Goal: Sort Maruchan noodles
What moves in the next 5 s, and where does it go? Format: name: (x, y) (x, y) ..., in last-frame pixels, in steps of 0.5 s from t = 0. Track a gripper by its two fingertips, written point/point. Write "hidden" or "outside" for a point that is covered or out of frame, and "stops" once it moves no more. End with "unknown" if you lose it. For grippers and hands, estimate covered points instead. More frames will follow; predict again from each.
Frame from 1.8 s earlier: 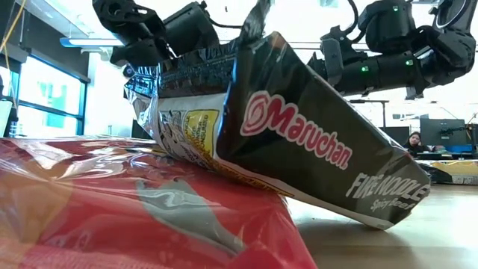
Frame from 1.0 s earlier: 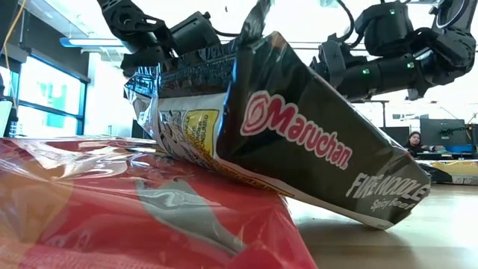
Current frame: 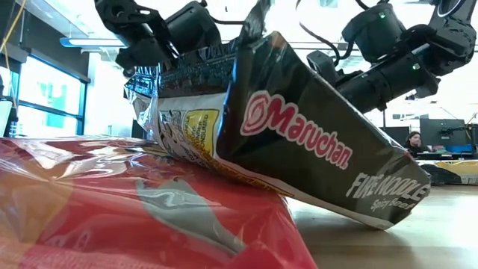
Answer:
robot's left gripper: (228, 156)/(221, 160) (237, 167)/(230, 176) (241, 167)/(241, 167) (249, 140)/(249, 140) (256, 129)/(256, 129) (260, 115)/(260, 115) (247, 96)/(245, 87) (228, 97)/(225, 79) (214, 101)/(208, 75) (209, 95)/(199, 65) (203, 83)/(186, 49)
robot's right gripper: (279, 120)/(291, 144) (279, 121)/(291, 143) (283, 128)/(293, 145) (278, 138)/(274, 127) (257, 164)/(259, 144) (250, 157)/(253, 146) (250, 153)/(251, 144) (256, 137)/(253, 126) (233, 115)/(228, 102) (212, 83)/(207, 69) (205, 76)/(199, 62)

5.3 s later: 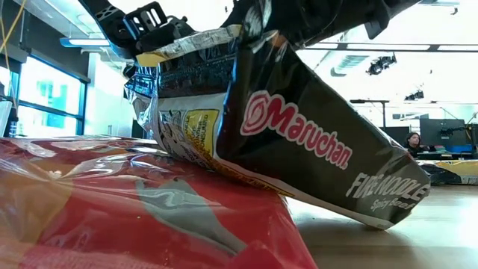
black noodle packet: (423, 173) (423, 173) (423, 173) (423, 173) (423, 173) (423, 173) (423, 173) (423, 173) (423, 173) (423, 173) (409, 173)
yellow noodle packet: (194, 57) (191, 51) (209, 63) hidden hidden hidden hidden hidden hidden hidden hidden
robot's left gripper: (202, 80)/(187, 51) (196, 70)/(187, 55) (195, 65)/(189, 56) (193, 63)/(193, 63) (195, 68)/(195, 68) (218, 50)/(218, 50) (214, 73)/(214, 72) (191, 136)/(191, 132) (192, 168)/(192, 167) (231, 127)/(231, 126) (232, 131)/(232, 127)
robot's right gripper: (202, 71)/(197, 56) (200, 65)/(195, 50) (207, 68)/(201, 38) (235, 72)/(233, 48) (275, 91)/(279, 93) (283, 92)/(284, 104) (257, 110)/(262, 119) (260, 116)/(266, 123) (276, 123)/(280, 132) (299, 139)/(314, 161) (277, 162)/(297, 177)

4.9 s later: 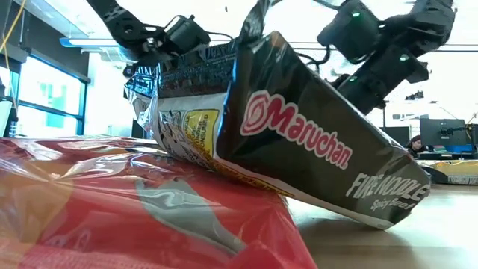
robot's left gripper: (236, 123)/(237, 121) (230, 131)/(231, 123) (221, 140)/(222, 129) (226, 133)/(222, 125) (213, 134)/(206, 124) (214, 161)/(209, 153) (211, 165)/(210, 164) (215, 145)/(215, 145) (219, 133)/(219, 133) (218, 133)/(218, 133) (221, 123)/(221, 123)
robot's right gripper: (280, 151)/(299, 169) (264, 167)/(274, 172) (254, 157)/(254, 157) (244, 146)/(244, 146) (225, 120)/(225, 120) (244, 137)/(243, 135) (259, 145)/(259, 144) (262, 149)/(268, 155) (243, 132)/(254, 154) (224, 126)/(233, 151) (226, 138)/(231, 147)

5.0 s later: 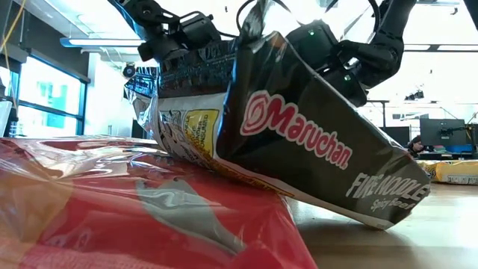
robot's left gripper: (221, 123)/(221, 123) (223, 121)/(222, 119) (225, 102)/(219, 94) (220, 109)/(212, 102) (217, 108)/(213, 105) (211, 104)/(206, 100) (170, 41)/(163, 31) outside outside outside outside
robot's right gripper: (226, 138)/(231, 147) (229, 141)/(230, 144) (233, 116)/(233, 116) (228, 104)/(229, 104) (229, 104)/(229, 105) (241, 82)/(242, 84) (280, 83)/(280, 84) (284, 80)/(284, 80) (283, 76)/(283, 76) stops

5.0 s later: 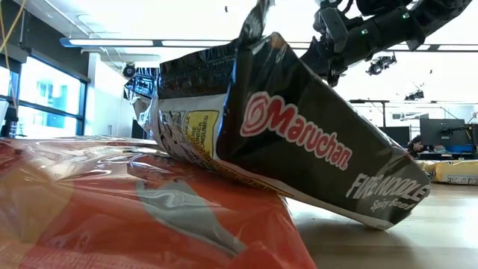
robot's left gripper: outside outside outside outside outside outside outside outside (165, 65)/(165, 65) (207, 108)/(207, 108) (241, 116)/(241, 116)
robot's right gripper: (282, 75)/(282, 75) (282, 75)/(282, 75) (282, 76)/(282, 76) (283, 77)/(283, 77) (284, 80)/(284, 80) (286, 83)/(286, 83) (286, 84)/(286, 84) (284, 84)/(284, 84) (247, 76)/(247, 76) (256, 99)/(256, 99) (353, 143)/(356, 146)

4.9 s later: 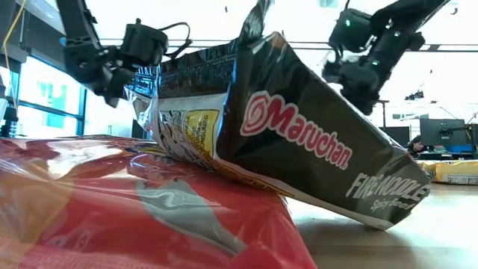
black noodle packet: hidden hidden hidden hidden hidden (396, 173) (408, 176) (415, 177) (415, 177) (415, 177) hidden
robot's left gripper: (233, 115)/(233, 115) (250, 121)/(250, 121) (249, 125)/(249, 125) (249, 126)/(249, 126) (248, 133)/(248, 129) (246, 139)/(247, 136) (244, 143)/(245, 141) (243, 147)/(243, 147) (240, 151)/(240, 151) (231, 159)/(231, 159) (234, 157)/(235, 155)
robot's right gripper: (336, 134)/(337, 136) (358, 150)/(362, 154) (356, 164)/(358, 168) (349, 161)/(350, 162) (318, 136)/(318, 136) (339, 162)/(339, 162) (308, 130)/(308, 130) (275, 160)/(276, 160) (306, 142)/(307, 142) (388, 170)/(388, 170) (289, 164)/(289, 164)

